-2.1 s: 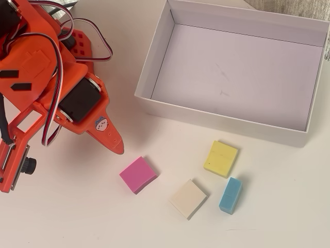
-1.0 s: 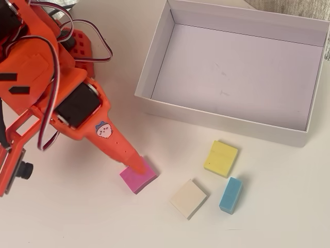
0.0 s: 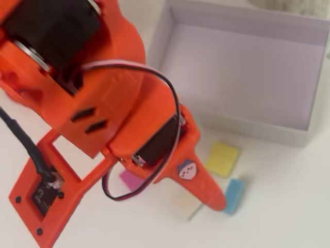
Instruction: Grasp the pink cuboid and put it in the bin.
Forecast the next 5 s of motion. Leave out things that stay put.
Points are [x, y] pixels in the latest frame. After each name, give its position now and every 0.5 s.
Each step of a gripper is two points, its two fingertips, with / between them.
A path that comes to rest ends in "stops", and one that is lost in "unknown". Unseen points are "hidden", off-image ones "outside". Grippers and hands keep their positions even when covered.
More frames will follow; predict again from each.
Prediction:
pink cuboid: [138, 175] hidden hidden hidden hidden hidden [181, 132] [218, 65] [208, 84] [205, 88] [204, 90]
orange robot gripper: [223, 209]/[214, 205] [174, 207]/[145, 183] [162, 208]/[130, 169] [159, 208]/[131, 167] [149, 204]/[129, 167] [150, 200]/[136, 173] [189, 146]/[169, 131] [239, 61]/[204, 69] [216, 94]/[185, 110] [171, 143]/[165, 176] [131, 177]/[134, 192]

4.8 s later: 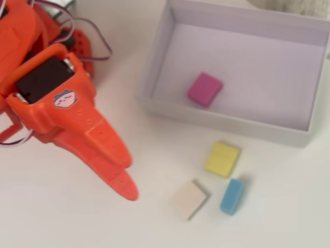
orange robot gripper: [128, 166]/[136, 198] [132, 185]/[130, 184] [123, 173]/[122, 172] [118, 166]/[117, 164] stops

